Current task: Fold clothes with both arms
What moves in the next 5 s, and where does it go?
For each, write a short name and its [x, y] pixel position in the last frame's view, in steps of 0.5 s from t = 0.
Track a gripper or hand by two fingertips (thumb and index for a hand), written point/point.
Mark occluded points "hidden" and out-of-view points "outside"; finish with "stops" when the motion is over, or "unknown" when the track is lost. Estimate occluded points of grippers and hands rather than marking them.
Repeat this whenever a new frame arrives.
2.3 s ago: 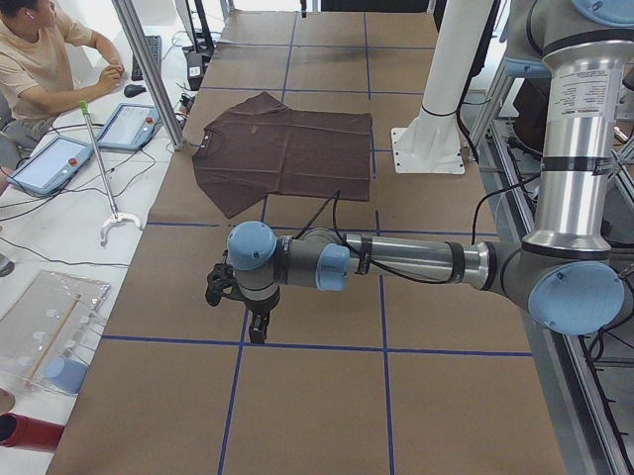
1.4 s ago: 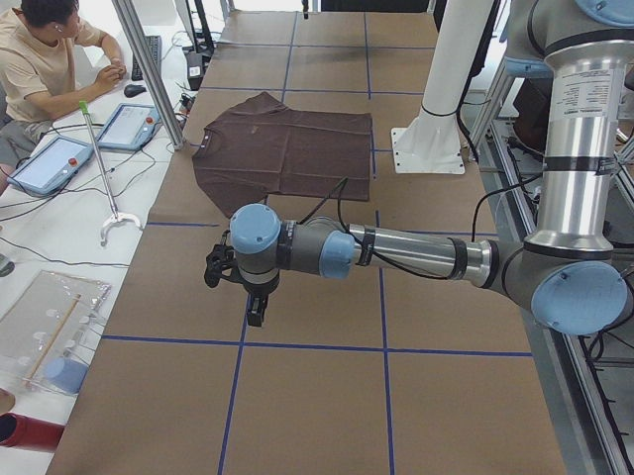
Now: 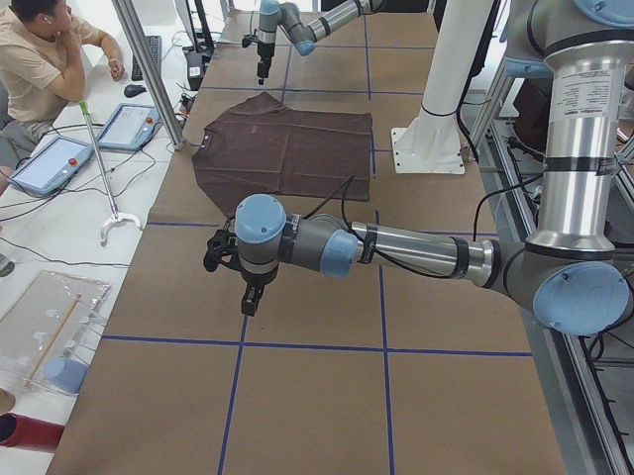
hand on the left: [68, 35]/[76, 32] [86, 49]/[94, 49] [103, 63]/[112, 65] [113, 71]/[122, 75] stops
robot's left gripper: [252, 307]/[264, 274] [251, 307]/[264, 274] [251, 306]/[264, 273] [251, 306]/[264, 272] [251, 305]/[264, 272] [251, 305]/[264, 272] [250, 300]/[264, 267] [252, 293]/[265, 261] [251, 254]/[263, 224] [255, 209]/[260, 182] [243, 205]/[246, 182]
robot's right gripper: [263, 83]/[267, 76] [261, 94]/[266, 89] [261, 96]/[266, 91] [261, 96]/[266, 91] [264, 95]/[265, 94] [261, 96]/[262, 96] [256, 113]/[256, 113] [251, 120]/[251, 120] [249, 118]/[256, 113] [276, 95]/[284, 91] [285, 82]/[293, 79]

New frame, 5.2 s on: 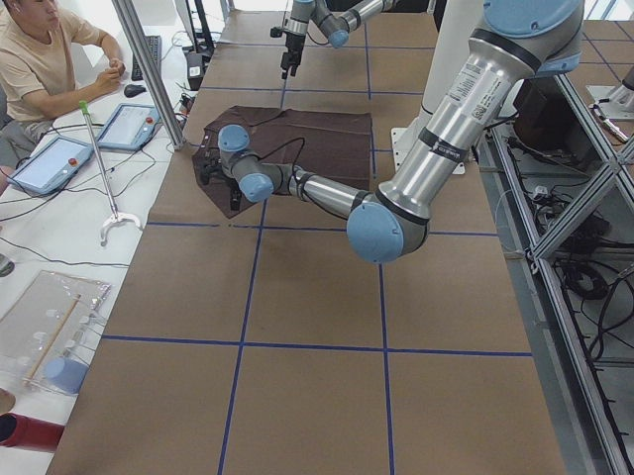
robot's left gripper: [238, 208]/[240, 186] [229, 214]/[231, 196] [224, 221]/[227, 204] [223, 222]/[225, 206] [224, 220]/[226, 206] [226, 218]/[227, 211] [228, 204]/[228, 203] [236, 178]/[236, 178] [231, 169]/[231, 168] [236, 165]/[236, 164] [243, 164]/[243, 151]

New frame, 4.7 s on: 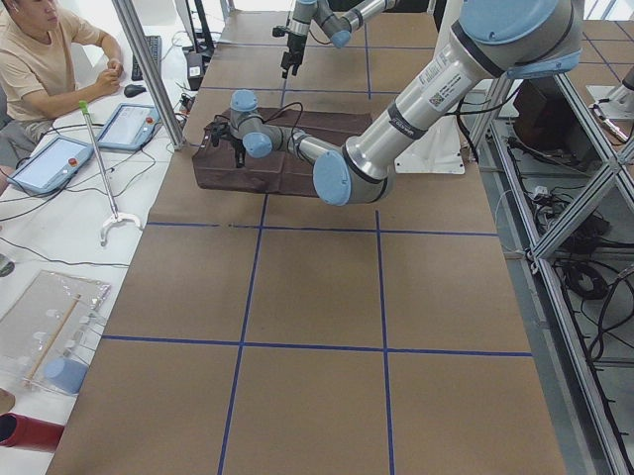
robot's left gripper: [239, 165]/[239, 161] [252, 159]/[252, 146] [273, 156]/[272, 142] [277, 156]/[275, 142] [279, 158]/[278, 143] [280, 158]/[279, 143] [280, 161]/[279, 146] [282, 161]/[280, 145] [318, 171]/[314, 157] [347, 192]/[343, 180] [364, 199]/[358, 188]
robot's right gripper: [285, 80]/[294, 77] [293, 87]/[301, 83] [333, 109]/[342, 103] [357, 120]/[367, 114] [362, 118]/[371, 112] [363, 117]/[372, 110] [365, 118]/[371, 113] [368, 115]/[368, 115] stops

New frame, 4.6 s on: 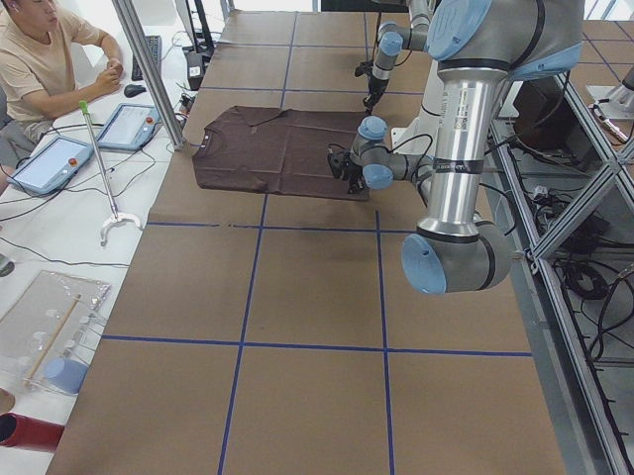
robot's left gripper: [352, 193]/[347, 181] [365, 200]/[359, 189] [368, 202]/[362, 192] [366, 199]/[364, 195] [367, 199]/[367, 199] [371, 201]/[366, 192] [370, 197]/[365, 187] [370, 200]/[365, 191] [370, 202]/[365, 193] [367, 199]/[366, 197] [367, 192]/[367, 192]

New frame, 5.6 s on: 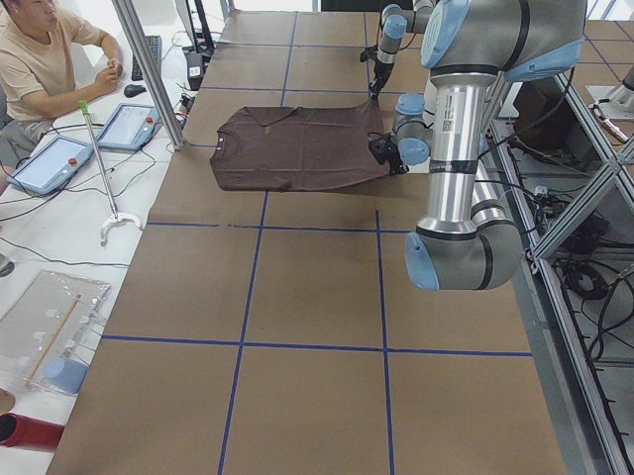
dark brown T-shirt: [299, 147] [303, 147] [293, 148] [280, 149] [271, 149] [268, 149] stops
hand on the left: [111, 68]/[119, 72] [112, 68]/[121, 73] [108, 65]/[117, 70] [103, 61]/[112, 65] stops
robot's left gripper: [388, 177]/[387, 176] [398, 165]/[398, 165] [356, 163]/[356, 163] [294, 161]/[294, 161] [263, 167]/[263, 167] [252, 176]/[252, 175] [246, 184]/[246, 183] [241, 184]/[241, 184] [242, 184]/[241, 179] [248, 175]/[246, 164] [249, 170]/[248, 159]
robot's right gripper: [374, 100]/[374, 99] [376, 93]/[376, 93] [345, 94]/[345, 94] [298, 96]/[299, 96] [274, 93]/[274, 93] [258, 96]/[258, 96] [251, 102]/[251, 101] [248, 103]/[249, 103] [246, 104]/[252, 101] [271, 102]/[279, 99] [290, 105]/[300, 102]

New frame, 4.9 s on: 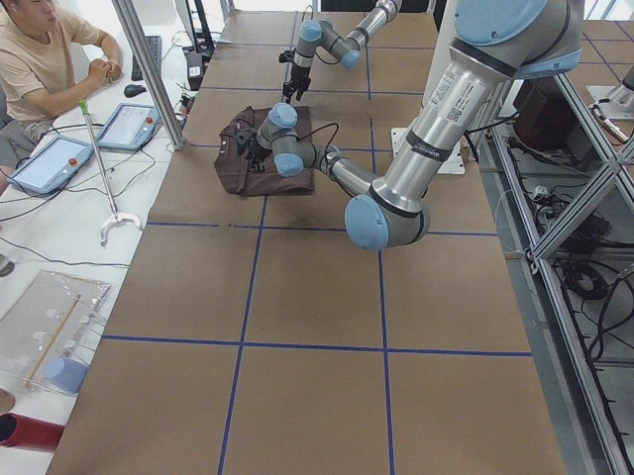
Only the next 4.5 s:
dark brown T-shirt: [266, 151] [266, 151] [266, 151] [266, 151] [266, 151] [285, 146] [313, 139] [325, 136] [329, 135] [332, 135]
robot's left gripper: [249, 171]/[247, 160] [250, 170]/[248, 158] [250, 171]/[248, 159] [250, 171]/[248, 159] [250, 171]/[248, 159] [251, 167]/[248, 156] [266, 155]/[264, 142] [288, 151]/[285, 138] [318, 167]/[312, 153] [326, 179]/[320, 166]
robot's right gripper: [286, 104]/[296, 101] [296, 108]/[306, 105] [300, 111]/[309, 107] [302, 110]/[311, 107] [307, 110]/[309, 110] [320, 104]/[320, 104] [367, 100]/[368, 100] [394, 104]/[395, 103] [377, 101]/[387, 95] [368, 100]/[379, 94]

